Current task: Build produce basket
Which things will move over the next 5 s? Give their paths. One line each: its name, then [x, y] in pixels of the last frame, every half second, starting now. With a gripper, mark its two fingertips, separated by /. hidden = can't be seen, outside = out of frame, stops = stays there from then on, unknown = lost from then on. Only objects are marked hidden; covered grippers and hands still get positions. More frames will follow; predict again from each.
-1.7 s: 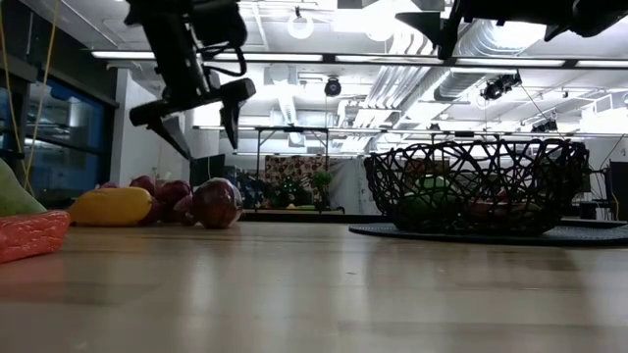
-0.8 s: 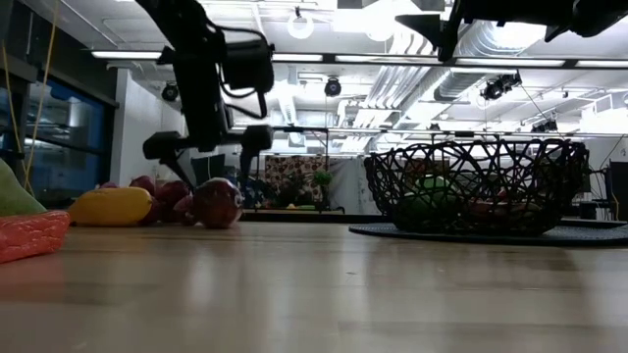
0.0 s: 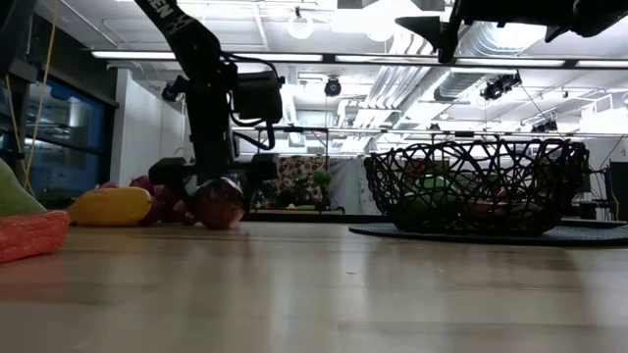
dark red pomegranate: [219, 204] hidden hidden hidden [245, 0] [287, 1] [367, 31] [425, 94] [435, 138] [435, 138] [469, 166]
robot's left gripper: [202, 219]/[245, 217] [267, 154]/[299, 137] outside [262, 3]/outside [262, 4]/outside [287, 11]/outside [388, 44]/[406, 2] [436, 109]/[467, 81] [435, 148]/[468, 128] [434, 148]/[467, 129] [426, 151]/[460, 132]
robot's right gripper: outside/[394, 17] outside/[394, 21] outside/[395, 21] outside/[395, 19] outside/[395, 18] outside outside stops

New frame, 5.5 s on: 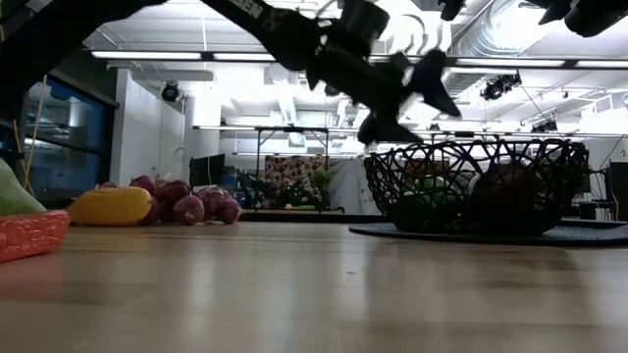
yellow mango: [110, 207] [110, 207] [110, 207] [110, 207] [110, 207] [110, 207] [110, 207] [110, 207] [110, 207] [110, 194] [111, 182]
robot's left gripper: [423, 138]/[457, 113] [365, 68]/[386, 43] [327, 10]/outside outside outside [237, 7]/outside [138, 149]/[158, 143] [112, 184]/[123, 192] [108, 205]/[114, 220] [114, 212]/[121, 224] [103, 198]/[106, 204]
robot's right gripper: outside outside outside outside outside/[392, 19] stops

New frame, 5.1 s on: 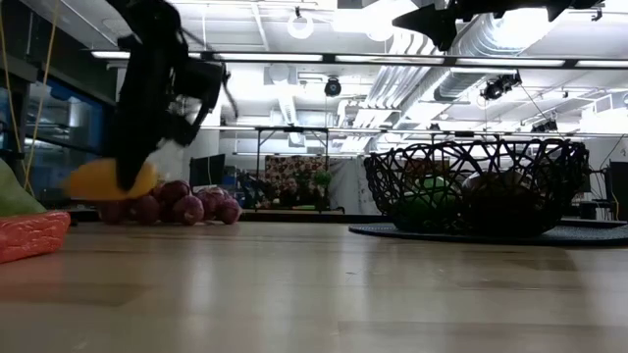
yellow mango: [111, 179] [239, 50] [286, 18] [303, 11] [311, 9] [313, 10] [314, 12] [314, 12] [325, 12] [390, 20] [414, 27]
robot's left gripper: [116, 188]/[122, 189] [249, 62]/[258, 36] [296, 27]/outside [316, 8]/outside [322, 12]/outside [324, 13]/outside [324, 14]/outside [323, 18]/outside [318, 16]/outside [269, 20]/outside [263, 44]/outside
robot's right gripper: outside/[392, 20] outside/[392, 20] outside/[391, 13] outside/[380, 27] outside/[325, 32] outside/[303, 35] [301, 0]/[303, 29] [301, 1]/[303, 28] [313, 5]/[315, 30] [379, 27]/[379, 47] [416, 32]/[416, 57]

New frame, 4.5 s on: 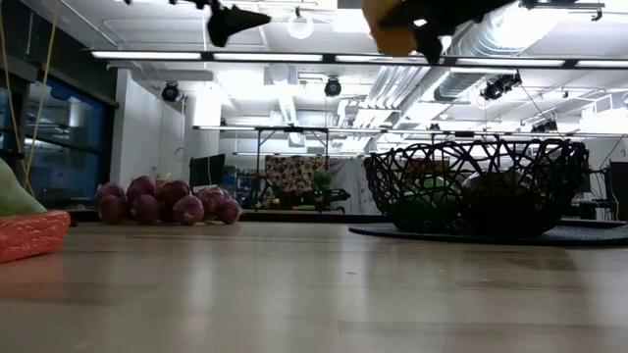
dark red pomegranate: [498, 201] [498, 201] [498, 201] [498, 201] [498, 201] [504, 196] stops
yellow mango: [390, 20] [414, 27] [430, 51] [432, 100] [434, 149] [436, 169] [436, 172] [438, 188] [439, 197] stops
robot's left gripper: [269, 20]/outside [263, 44]/outside [260, 56]/[262, 5] [260, 56]/[262, 6] [260, 56]/[262, 5] [260, 56]/[262, 6] [259, 59]/[263, 9] [259, 60]/[263, 10] [259, 60]/[263, 10] [259, 59]/[263, 10] [254, 30]/outside
robot's right gripper: [379, 27]/[379, 47] [416, 32]/[416, 57] [416, 31]/[415, 56] [453, 120]/[448, 127] [455, 173]/[437, 166] [468, 187]/[446, 182] [461, 188]/[442, 182] [464, 188]/[440, 182] [469, 161]/[441, 156] [425, 59]/[421, 84] outside/[413, 16]

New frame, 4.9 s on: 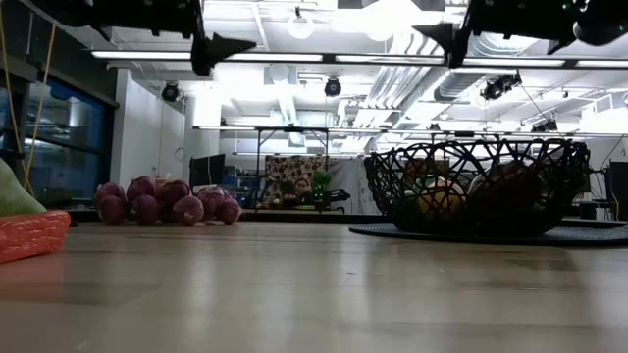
green pear: [0, 194] [0, 194] [0, 194] [0, 194] [0, 194] [0, 194] [0, 194] [0, 194] [4, 189] [15, 177] [45, 157]
robot's left gripper: [257, 44]/outside [237, 16]/outside [236, 16]/outside [236, 32]/outside [136, 133]/[149, 91] [61, 195]/[62, 186] [63, 226]/[64, 233] [68, 237]/[67, 242] [69, 240]/[69, 240] [74, 225]/[74, 225] [122, 177]/[122, 177]
robot's right gripper: outside/[410, 23] outside/[411, 17] outside/[411, 6] outside/[411, 9] outside/[408, 21] outside/[408, 26] outside/[407, 28] outside/[408, 30] stops

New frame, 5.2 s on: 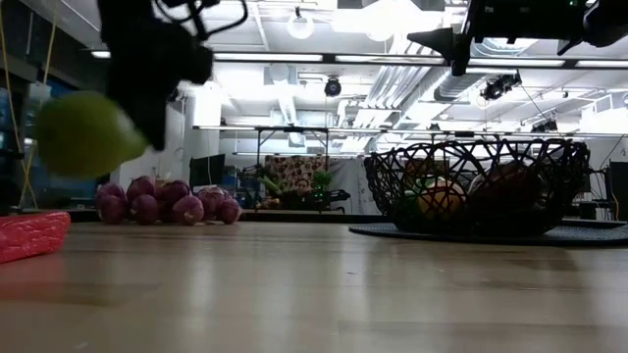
green pear: [88, 134] [203, 62] [254, 23] [256, 19] [261, 13] [281, 9] [300, 5] [303, 4] [306, 3] [324, 12] [338, 15]
robot's left gripper: [160, 150]/[160, 150] [270, 57]/[270, 56] [281, 5]/[281, 5] [270, 6]/[270, 6] outside outside outside outside outside outside outside
robot's right gripper: outside/[407, 33] outside/[408, 28] outside/[408, 20] outside/[409, 10] outside/[410, 9] outside/[386, 37] [351, 9]/[350, 55] [348, 8]/[350, 57] [349, 8]/[351, 64] outside/[347, 42] outside/[347, 40]

